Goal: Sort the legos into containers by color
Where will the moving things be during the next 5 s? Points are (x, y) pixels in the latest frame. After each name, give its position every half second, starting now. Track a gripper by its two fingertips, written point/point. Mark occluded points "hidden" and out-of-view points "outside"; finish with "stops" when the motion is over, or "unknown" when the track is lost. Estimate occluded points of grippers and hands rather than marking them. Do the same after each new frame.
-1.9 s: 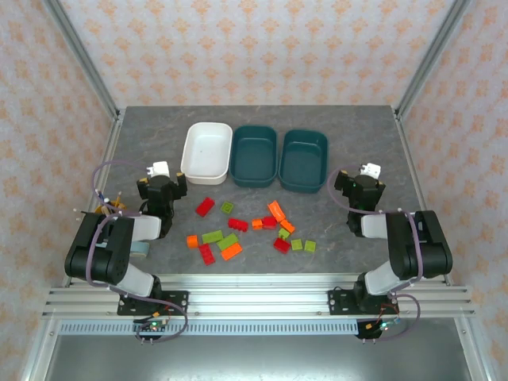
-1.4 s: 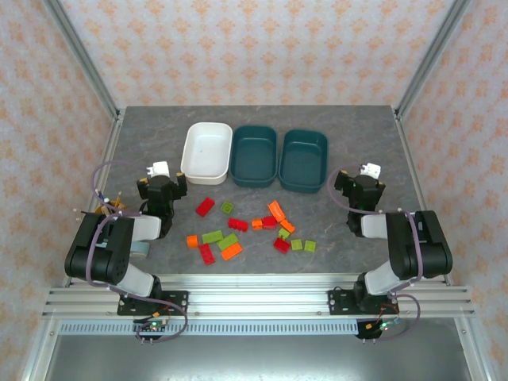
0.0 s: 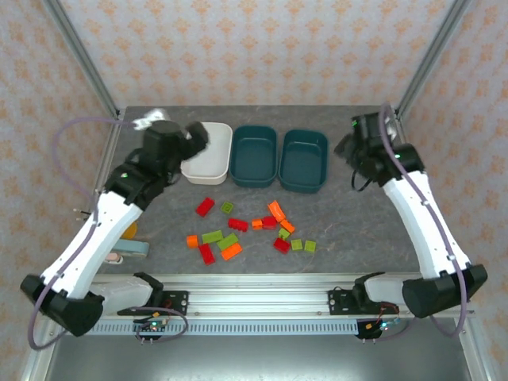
small green lego brick: (310, 246) (310, 246) (310, 246) (309, 246) (308, 238) (305, 185) (302, 166) (304, 170) stops
robot's left gripper: (168, 144)/(197, 129) (224, 214)/(252, 226) (226, 217)/(253, 230) (226, 219)/(253, 232) (227, 220)/(253, 233) (220, 202)/(248, 203) (225, 177)/(252, 169) (219, 180)/(247, 172) (184, 207)/(213, 205) (188, 207)/(211, 214) (200, 203)/(212, 207)
robot's right gripper: (346, 148)/(363, 161) (321, 231)/(330, 249) (309, 232)/(313, 251) (307, 235)/(310, 251) (307, 242)/(309, 251) (305, 178)/(310, 184) (302, 165)/(309, 169) (297, 162)/(311, 169) (249, 184)/(268, 183) (246, 207)/(264, 204) (246, 205)/(264, 202)

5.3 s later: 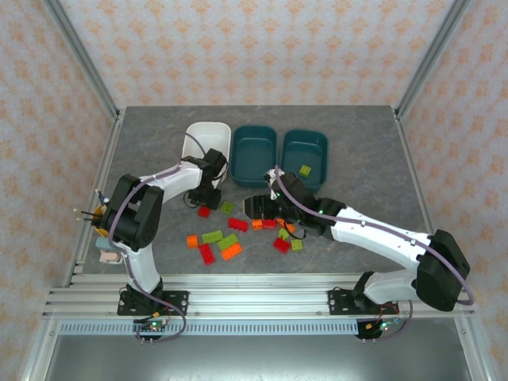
red lego brick: (206, 209) (207, 192) (209, 172) (210, 161) (210, 163) (210, 163) (210, 163) (210, 163) hidden hidden (210, 163)
long curved orange lego brick: (276, 210) (276, 210) (276, 210) (276, 210) (276, 210) (276, 211) (276, 207) (270, 181) (257, 156) (255, 160) (255, 161)
robot's left gripper: (202, 204)/(211, 207) (199, 190)/(207, 191) (201, 153)/(210, 153) (202, 158)/(215, 158) (193, 148)/(216, 143) (192, 191)/(218, 182) (191, 194)/(215, 184) (192, 184)/(216, 173) (197, 172)/(221, 159) (190, 181)/(214, 168) (183, 193)/(207, 181)
robot's right gripper: (247, 204)/(265, 201) (250, 195)/(269, 192) (244, 158)/(265, 158) (261, 167)/(281, 168) (269, 198)/(287, 192) (266, 209)/(280, 202) (270, 210)/(278, 207) (262, 172)/(270, 169) (258, 152)/(266, 152) (249, 155)/(260, 155) (240, 145)/(252, 144)

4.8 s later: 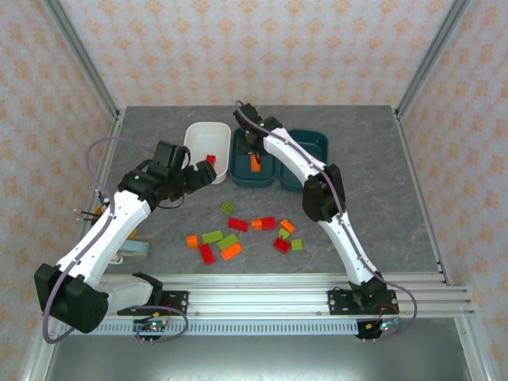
red lego brick: (206, 254) (206, 254) (206, 254) (206, 254) (203, 214) (200, 175) (198, 167) (197, 168) (195, 168) hidden (195, 168)
robot's left gripper: (186, 187)/(210, 174) (184, 225)/(204, 214) (195, 263)/(214, 252) (198, 261)/(212, 253) (203, 243)/(209, 240) (194, 174)/(201, 170) (195, 164)/(202, 163) (190, 170)/(201, 169) (191, 153)/(211, 149) (220, 206)/(241, 207) (217, 211)/(238, 212)
robot's right gripper: (243, 149)/(255, 149) (240, 152)/(253, 150) (253, 232)/(265, 225) (252, 232)/(264, 225) (250, 220)/(263, 214) (247, 167)/(263, 167) (249, 152)/(264, 157) (253, 157)/(267, 162) (285, 198)/(301, 204) (302, 236)/(313, 249) (297, 237)/(303, 253)

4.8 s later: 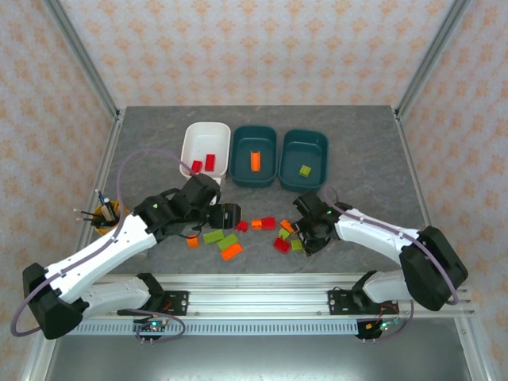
small green lego brick: (296, 244) (297, 246) (297, 229) (296, 188) (293, 176) (291, 179) hidden hidden (291, 179) hidden (291, 179)
small orange lego brick: (192, 241) (192, 241) (192, 241) (192, 241) (192, 241) (192, 241) (192, 241) (193, 242) (194, 232) (213, 199) (243, 168)
robot's left gripper: (217, 213)/(237, 214) (218, 211)/(239, 212) (220, 210)/(240, 211) (221, 181)/(242, 176) (218, 169)/(239, 161) (201, 185)/(222, 177) (181, 232)/(203, 225) (184, 241)/(202, 235) (187, 244)/(196, 241) (201, 192)/(209, 189) (239, 167)/(247, 166)
robot's right gripper: (297, 233)/(305, 247) (296, 239)/(302, 253) (298, 238)/(302, 246) (300, 169)/(305, 174) (292, 176)/(300, 182) (292, 161)/(304, 168) (239, 199)/(251, 197) (236, 218)/(248, 213) (236, 217)/(248, 213) (257, 185)/(271, 184) (284, 158)/(297, 163)

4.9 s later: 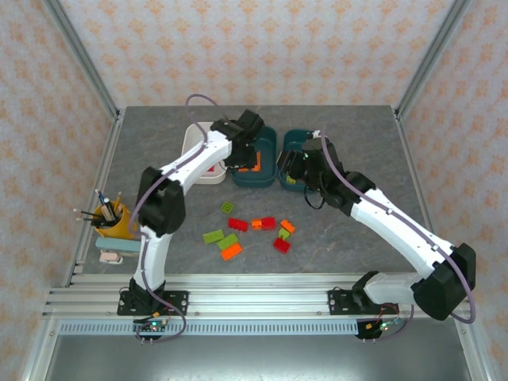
orange lego brick: (287, 226) (287, 226) (287, 226) (287, 226) (287, 226) (287, 226) (287, 226) (274, 203) (254, 171) (252, 175) (252, 175)
robot's left gripper: (238, 166)/(246, 165) (238, 171)/(246, 171) (235, 169)/(251, 169) (224, 146)/(248, 142) (193, 206)/(217, 201) (189, 216)/(212, 211) (188, 216)/(211, 209) (189, 212)/(211, 205) (192, 181)/(214, 170) stops
robot's right gripper: (283, 158)/(296, 163) (286, 161)/(299, 167) (290, 175)/(303, 183) (291, 203)/(305, 216) (280, 231)/(300, 242) (283, 218)/(300, 232) (282, 222)/(293, 233) (278, 196)/(289, 204) (248, 167)/(259, 169) (251, 174)/(262, 175) (245, 171)/(260, 172)

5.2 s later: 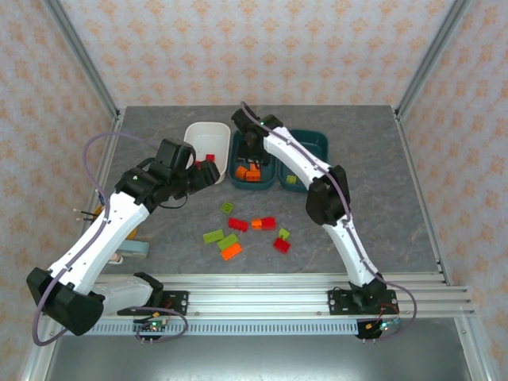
long red studded lego brick: (237, 225) (237, 225) (237, 225) (237, 225) (239, 224) (235, 211) (222, 177) (212, 152) (216, 164) (221, 164) (221, 164)
robot's left gripper: (191, 184)/(213, 173) (182, 198)/(204, 187) (194, 222)/(215, 213) (224, 226)/(238, 212) (234, 227)/(240, 218) (237, 224)/(242, 218) (236, 205)/(241, 201) (209, 148)/(214, 146) (215, 161)/(219, 161) (204, 152)/(221, 149) (213, 207)/(235, 204)
robot's right gripper: (242, 160)/(258, 162) (255, 128)/(273, 130) (270, 194)/(286, 192) (276, 229)/(292, 223) (276, 227)/(291, 220) (276, 224)/(292, 219) (278, 213)/(294, 209) (270, 196)/(288, 195) (273, 185)/(289, 189) (275, 195)/(293, 201) (276, 222)/(293, 232)

